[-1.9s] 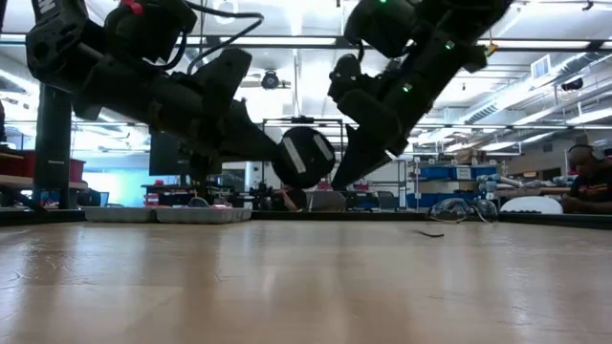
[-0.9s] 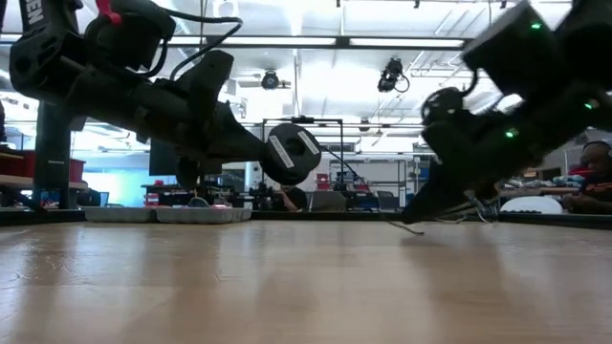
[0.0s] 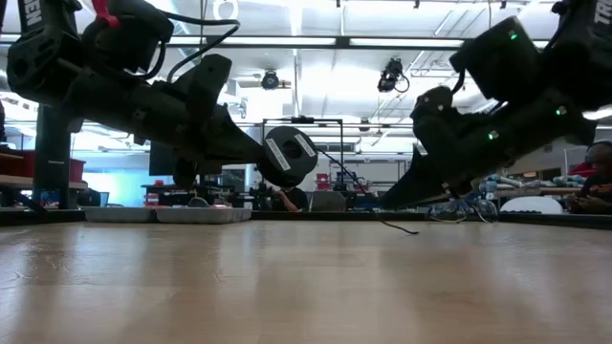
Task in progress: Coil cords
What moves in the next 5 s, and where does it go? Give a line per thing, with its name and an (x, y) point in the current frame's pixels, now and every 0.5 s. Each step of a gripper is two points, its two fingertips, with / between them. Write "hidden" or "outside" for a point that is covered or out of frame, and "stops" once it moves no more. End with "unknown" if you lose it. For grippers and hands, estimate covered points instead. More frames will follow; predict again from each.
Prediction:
black spool with white labels: (287, 157) (289, 149) (289, 150) (294, 130) (295, 122) (291, 141) (288, 176) (294, 188) (301, 199) stops
thin black cord: (338, 176) (337, 171) (337, 168) (329, 156) (316, 149) (304, 160) (303, 186) (313, 199) (323, 211) stops
robot's left gripper: (268, 155)/(268, 155) (270, 148)/(270, 148) (270, 149)/(270, 149) (273, 137)/(273, 137) (277, 103)/(277, 103) (275, 139)/(275, 139) (271, 192)/(271, 192) (285, 205)/(285, 205) stops
robot's right gripper: (380, 203)/(384, 205) (367, 234)/(370, 234) (370, 213)/(370, 213) (362, 214)/(362, 214) (315, 184)/(315, 184) (306, 175)/(306, 175) (314, 206)/(314, 206) (306, 236)/(306, 237) (360, 211)/(361, 216) (400, 167)/(402, 168) (362, 232)/(365, 231)

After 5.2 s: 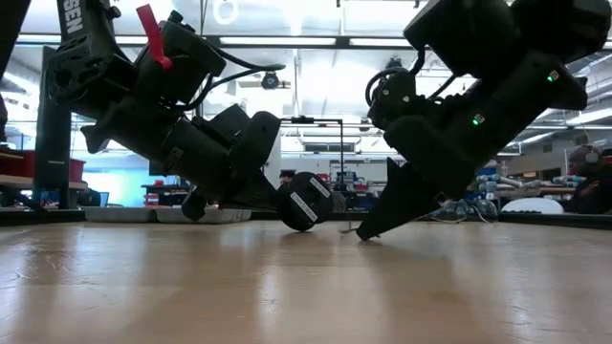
black spool with white labels: (304, 202) (319, 173) (319, 177) (315, 193) (315, 200) (322, 193) (325, 193) (322, 198) (317, 202) stops
thin black cord: (325, 213) (323, 195) (316, 187) (313, 187) (324, 189) (334, 193) (337, 196) (332, 202) (323, 209) (316, 210) (313, 210)
robot's left gripper: (284, 207)/(284, 207) (302, 179)/(302, 179) (302, 181)/(302, 181) (295, 200)/(295, 200) (293, 207)/(293, 207) (303, 195)/(303, 195) (299, 202)/(299, 202) (304, 191)/(304, 190) (300, 198)/(300, 198) stops
robot's right gripper: (362, 236)/(363, 235) (345, 230)/(345, 230) (306, 185)/(306, 185) (307, 173)/(307, 173) (344, 167)/(344, 167) (363, 195)/(363, 195) (364, 204)/(364, 204) (355, 218)/(355, 218) (331, 223)/(332, 223) (317, 200)/(320, 204) (347, 162)/(349, 165)

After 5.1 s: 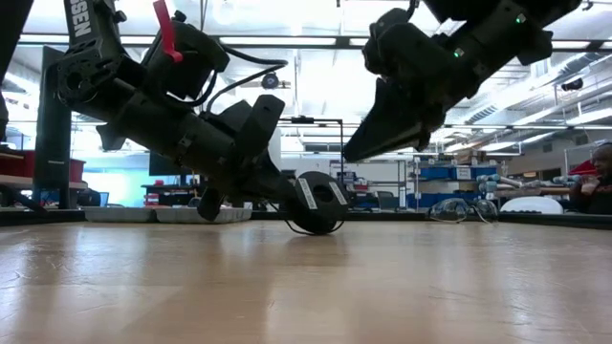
black spool with white labels: (317, 203) (317, 203) (317, 203) (318, 203) (319, 203) (320, 203) (320, 203) (324, 197) (329, 186) (322, 181) (315, 175)
thin black cord: (313, 210) (313, 210) (313, 210) (312, 207) (312, 203) (313, 200) (319, 196) (336, 198) (356, 203) (348, 201) (339, 196)
robot's left gripper: (298, 200)/(298, 200) (298, 201)/(298, 201) (298, 201)/(298, 201) (299, 200)/(299, 200) (302, 196)/(302, 196) (299, 200)/(299, 200) (300, 200)/(300, 200) (301, 198)/(301, 198) (308, 181)/(308, 181) (302, 184)/(302, 184) (294, 175)/(294, 175)
robot's right gripper: (346, 156)/(348, 159) (312, 193)/(312, 192) (283, 219)/(283, 212) (279, 212)/(279, 202) (276, 212)/(276, 210) (291, 181)/(291, 180) (306, 166)/(306, 166) (355, 188)/(355, 188) (340, 216)/(340, 216) (323, 186)/(323, 186) (393, 179)/(393, 179)

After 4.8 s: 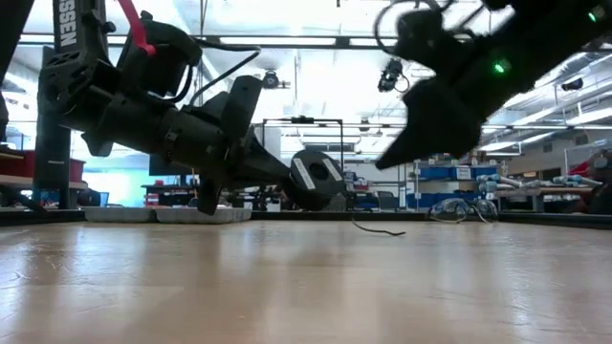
black spool with white labels: (314, 180) (316, 169) (319, 158) (319, 155) (315, 162) (311, 169) (304, 197) (313, 203) stops
thin black cord: (338, 200) (339, 191) (339, 182) (335, 179) (324, 184) (313, 189) (300, 200) (309, 197) (319, 194) (323, 200) (327, 206)
robot's left gripper: (293, 176)/(293, 176) (295, 173)/(295, 173) (298, 163)/(298, 163) (301, 150)/(301, 150) (301, 153)/(301, 153) (298, 153)/(298, 153) (283, 196)/(283, 196) (294, 204)/(294, 204) stops
robot's right gripper: (378, 166)/(378, 166) (398, 168)/(398, 168) (380, 198)/(384, 199) (375, 203)/(380, 204) (361, 229)/(364, 230) (334, 222)/(334, 222) (280, 204)/(280, 204) (273, 179)/(273, 179) (308, 171)/(308, 171) (342, 202)/(342, 202) (355, 213)/(355, 213)

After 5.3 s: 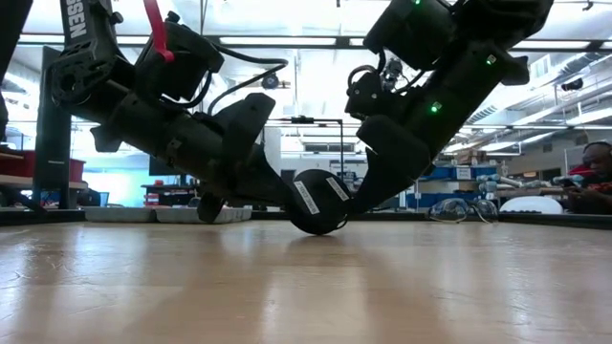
black spool with white labels: (318, 203) (320, 203) (321, 203) (317, 209) (313, 215) (310, 219) stops
thin black cord: (330, 209) (339, 213) (349, 216) (343, 218) (337, 220) (333, 222) (331, 220) (331, 217) (336, 225) stops
robot's left gripper: (296, 204)/(296, 204) (297, 202)/(297, 202) (298, 200)/(298, 200) (299, 197)/(299, 197) (295, 203)/(300, 198) (279, 229)/(285, 225) (252, 226)/(258, 225) (240, 227)/(246, 227) (240, 228)/(246, 228) (250, 218)/(253, 218) (217, 146)/(214, 144)
robot's right gripper: (355, 215)/(355, 215) (388, 239)/(388, 239) (405, 244)/(405, 244) (386, 228)/(386, 228) (359, 232)/(359, 232) (357, 229)/(357, 229) (355, 229)/(357, 229) (370, 189)/(372, 192) (388, 184)/(390, 187) (399, 193)/(400, 193) (443, 156)/(440, 160)

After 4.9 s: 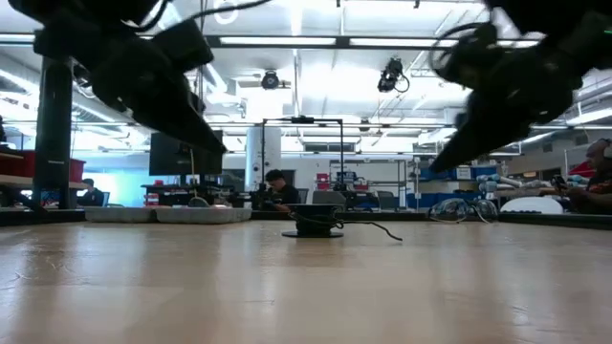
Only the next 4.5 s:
robot's left gripper: (226, 154)/(223, 152) (210, 150)/(206, 148) (196, 173)/(191, 171) stops
robot's right gripper: (433, 169)/(431, 171) (473, 160)/(468, 164) stops

